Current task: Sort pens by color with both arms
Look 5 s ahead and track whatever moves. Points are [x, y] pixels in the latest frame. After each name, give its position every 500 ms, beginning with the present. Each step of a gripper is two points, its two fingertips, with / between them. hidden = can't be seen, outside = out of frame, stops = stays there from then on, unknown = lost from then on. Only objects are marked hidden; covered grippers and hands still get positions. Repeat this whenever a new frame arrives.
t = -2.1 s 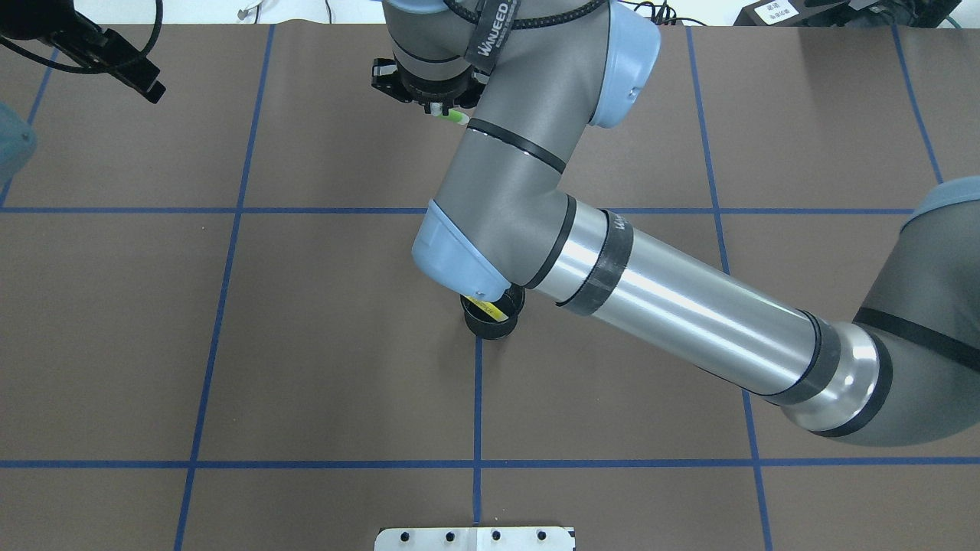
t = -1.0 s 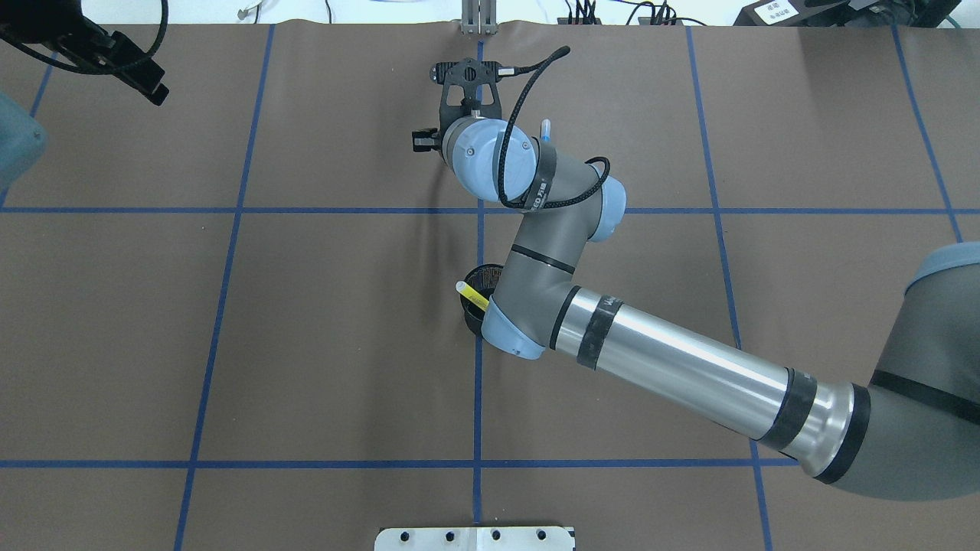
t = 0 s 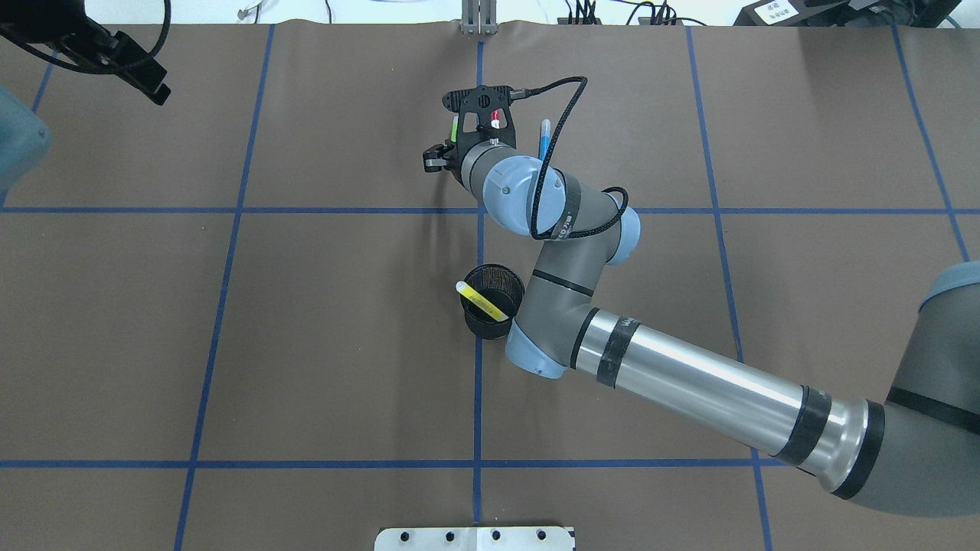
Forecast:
robot's left gripper: [99, 67]/[163, 97] [99, 67]/[164, 97] [129, 93]/[197, 115] [192, 138]/[261, 153] [273, 150]/[343, 165] [373, 161]/[439, 178] [414, 234]/[471, 255] [434, 270]/[480, 288] [440, 271]/[485, 289] [444, 272]/[488, 289] [451, 279]/[489, 293]
robot's right gripper: [451, 143]/[461, 142] [439, 119]/[484, 114] [460, 74]/[516, 73] [523, 51]/[585, 56] [615, 65]/[684, 56] [716, 76]/[785, 53] [769, 89]/[834, 63] [776, 98]/[839, 72] stops

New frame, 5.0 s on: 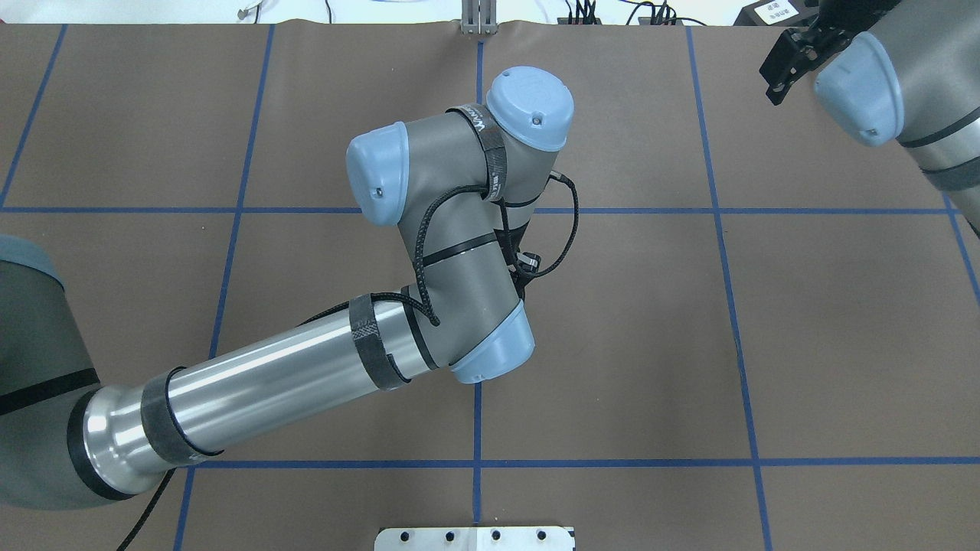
robot's left gripper: [452, 280]/[490, 294] [454, 286]/[490, 299] [454, 288]/[487, 300] [457, 291]/[482, 300] [463, 292]/[481, 298] [470, 291]/[485, 297] [478, 290]/[490, 294] [484, 287]/[497, 291] [471, 252]/[485, 256] [454, 183]/[469, 184] [458, 130]/[472, 128]

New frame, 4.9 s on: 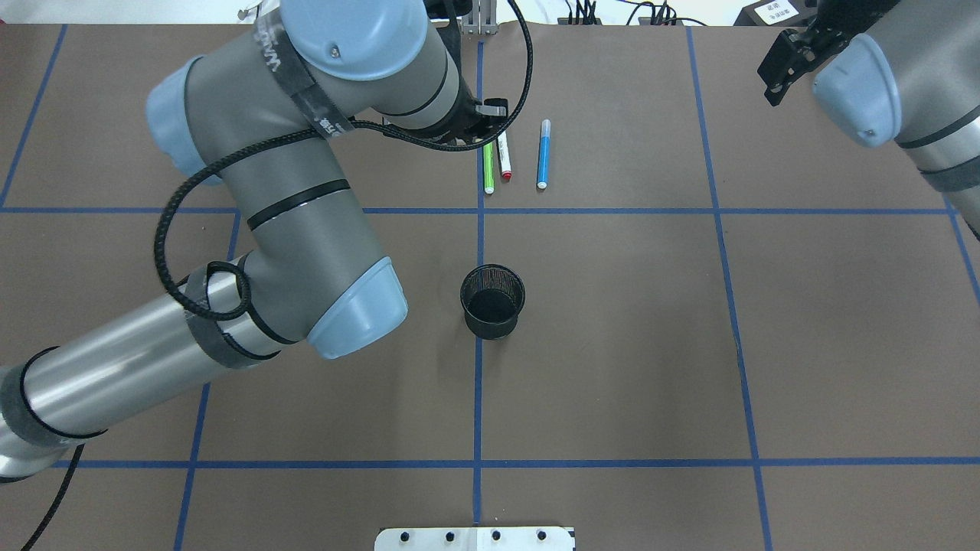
robot's left gripper: [455, 140]/[469, 139] [451, 91]/[464, 90] [447, 77]/[458, 75] [452, 104]/[463, 103] [452, 139]/[462, 139] [445, 148]/[456, 148] [432, 151]/[467, 151] [397, 141]/[452, 146] [253, 104]/[315, 125] [50, 66]/[111, 97] outside
robot's right gripper: [772, 101]/[837, 77] [772, 100]/[836, 77] [761, 94]/[824, 71] [757, 91]/[819, 70] [757, 91]/[819, 70] [757, 91]/[819, 69] [758, 92]/[819, 70] [791, 75]/[855, 56] [894, 79]/[958, 59] outside outside

